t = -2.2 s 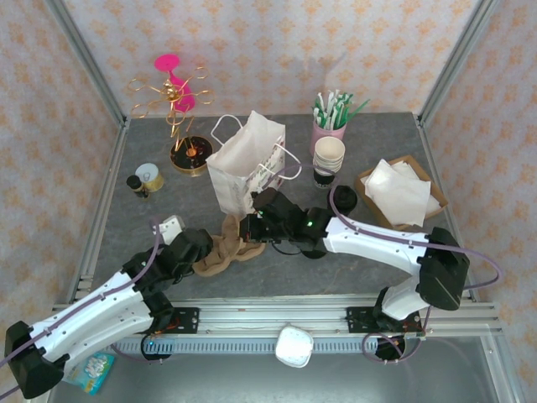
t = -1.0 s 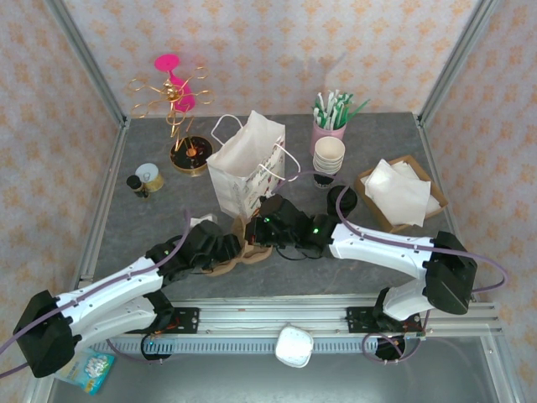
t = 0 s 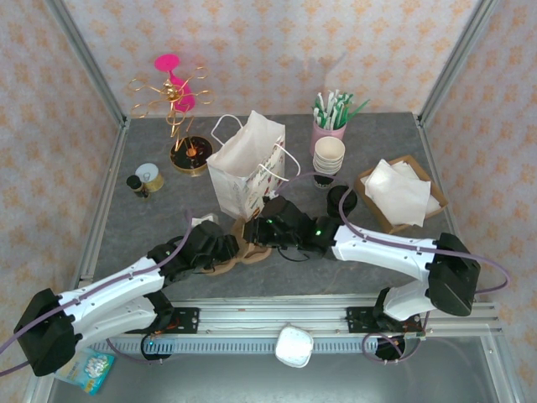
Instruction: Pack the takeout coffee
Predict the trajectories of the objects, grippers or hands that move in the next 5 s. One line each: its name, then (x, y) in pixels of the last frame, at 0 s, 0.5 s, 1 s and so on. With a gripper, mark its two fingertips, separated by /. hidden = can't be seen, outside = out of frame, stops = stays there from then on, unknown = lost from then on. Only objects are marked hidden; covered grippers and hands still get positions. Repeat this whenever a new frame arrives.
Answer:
brown pulp cup carrier: (235, 246) (235, 247) (235, 246) (235, 245) (236, 244) (235, 243) (234, 243) (231, 244) (226, 244) (221, 245) (219, 245)
brown pulp cup carrier: (235, 250) (235, 250) (235, 249) (235, 248) (236, 246) (235, 246) (234, 246) (231, 246) (226, 247) (221, 248) (219, 248)
robot's left gripper: (226, 247)/(235, 243) (225, 248)/(233, 245) (222, 248)/(236, 243) (228, 245)/(239, 242) (224, 243)/(241, 239) (228, 243)/(240, 240) (228, 242)/(240, 240) (224, 239)/(233, 237) (215, 242)/(223, 240) (213, 244)/(219, 241) (211, 244)/(217, 241)
robot's right gripper: (245, 231)/(252, 233) (254, 227)/(265, 230) (263, 228)/(278, 230) (262, 228)/(277, 230) (264, 224)/(280, 227) (265, 225)/(280, 228) (265, 225)/(280, 228) (265, 225)/(280, 228) (258, 229)/(270, 232) (257, 234)/(268, 238) (253, 236)/(264, 240)

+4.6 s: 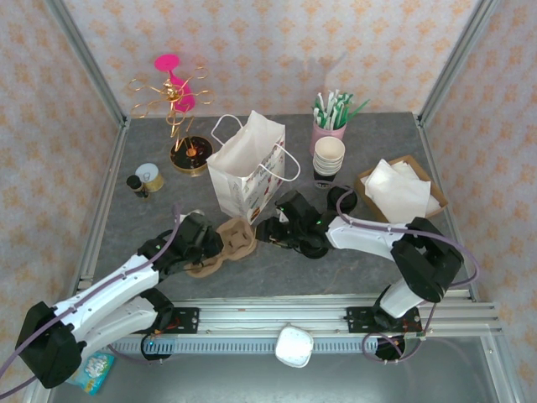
robot's left gripper: (212, 243)/(218, 241) (211, 244)/(218, 241) (211, 244)/(220, 240) (211, 244)/(222, 240) (213, 242)/(221, 239) (212, 242)/(218, 239) (217, 238)/(229, 236) (230, 245)/(246, 247) (235, 244)/(248, 248) (239, 242)/(245, 244) (238, 238)/(241, 239)

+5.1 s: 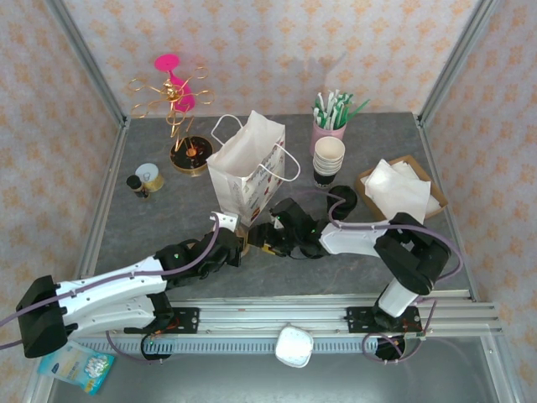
brown pulp cup carrier: (216, 249) (218, 250) (221, 248) (222, 242) (222, 238) (223, 235) (224, 235) (224, 236) (222, 237) stops
brown pulp cup carrier: (216, 252) (218, 254) (221, 252) (222, 248) (222, 244) (223, 242) (224, 242) (224, 241) (222, 241) stops
robot's left gripper: (238, 237)/(240, 238) (235, 233)/(236, 233) (234, 230)/(234, 230) (231, 228)/(231, 228) (229, 226)/(229, 226) (224, 215)/(224, 215) (231, 215)/(231, 215) (234, 220)/(244, 221) (225, 215)/(241, 216) (183, 221)/(198, 215) (167, 224)/(180, 216)
robot's right gripper: (248, 242)/(262, 248) (247, 245)/(260, 250) (248, 245)/(254, 247) (252, 244)/(254, 245) (254, 242)/(255, 243) (255, 240)/(257, 240) (253, 238)/(263, 241) (260, 230)/(275, 235) (264, 223)/(281, 226) (219, 242)/(237, 229) (218, 241)/(232, 226)

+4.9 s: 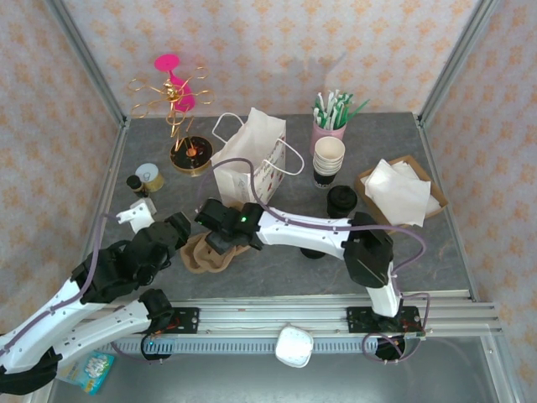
white paper gift bag: (250, 162) (251, 160) (251, 160) (251, 162) (251, 163) (251, 164) (251, 165) (251, 165) (252, 168) (257, 185) (260, 199)
brown pulp cup carrier: (219, 238) (219, 238) (218, 239) (258, 219) (280, 207) (282, 199) (284, 172) (284, 151) (281, 148) (269, 155) (258, 165)
brown pulp cup carrier: (219, 242) (219, 242) (218, 243) (219, 243) (218, 242) (196, 242) (182, 243) stops
robot's left gripper: (168, 224)/(182, 216) (166, 225)/(180, 216) (165, 222)/(179, 214) (204, 230)/(218, 225) (230, 234)/(238, 230) (192, 230)/(200, 224) (189, 197)/(200, 185) (224, 175)/(235, 160) (227, 169)/(230, 165) (228, 175)/(228, 175) (225, 194)/(225, 193)
robot's right gripper: (217, 240)/(232, 225) (222, 240)/(231, 229) (219, 234)/(228, 226) (259, 215)/(270, 211) (280, 207)/(291, 205) (280, 201)/(292, 199) (287, 169)/(299, 168) (283, 147)/(294, 146) (284, 139)/(296, 138) (271, 144)/(282, 142) (258, 161)/(268, 159)

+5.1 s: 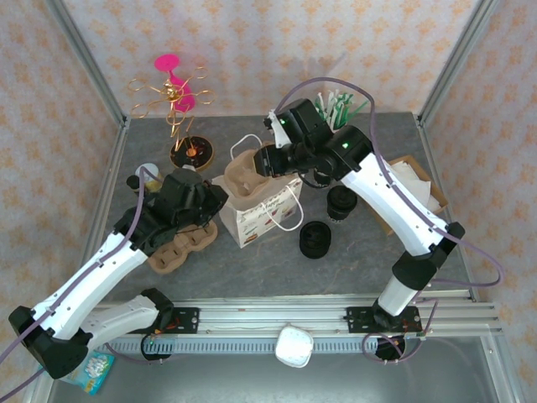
brown pulp cup carrier: (258, 169) (255, 179) (254, 181) (252, 179) (250, 179) (254, 186) (254, 192) (255, 201) (254, 208) hidden hidden
robot's left gripper: (223, 196)/(225, 194) (214, 192)/(219, 187) (210, 190)/(212, 188) (215, 188)/(217, 187) stops
robot's right gripper: (258, 165)/(267, 163) (256, 169)/(265, 167) (258, 174)/(267, 172) (256, 171)/(265, 169) (253, 167)/(262, 166) (255, 184)/(263, 182) (251, 190)/(259, 188) (251, 199)/(259, 196) (248, 204)/(257, 201) (244, 205)/(257, 201) (236, 199)/(259, 192)

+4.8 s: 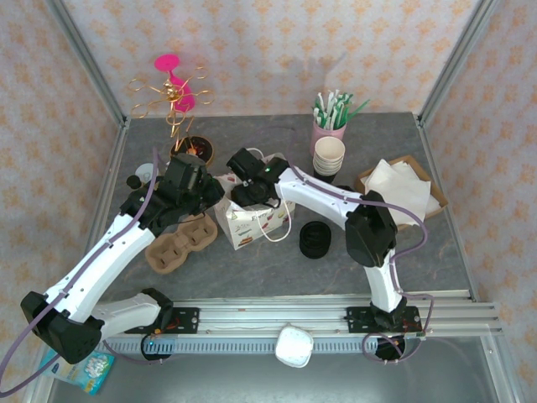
robot's left gripper: (216, 191)/(219, 189) (211, 192)/(214, 190) (198, 185)/(214, 176) (206, 154)/(234, 156) (233, 153)/(256, 165) (241, 159)/(243, 159) (238, 168)/(238, 168) (228, 165)/(240, 162) (222, 165)/(233, 163) stops
robot's right gripper: (241, 203)/(258, 197) (229, 192)/(259, 183) (231, 169)/(264, 163) (280, 158)/(313, 161) (292, 174)/(324, 178) (296, 172)/(328, 176) (308, 170)/(341, 175) (328, 179)/(361, 185) (331, 194)/(359, 200) (329, 196)/(354, 200) (331, 197)/(352, 199)

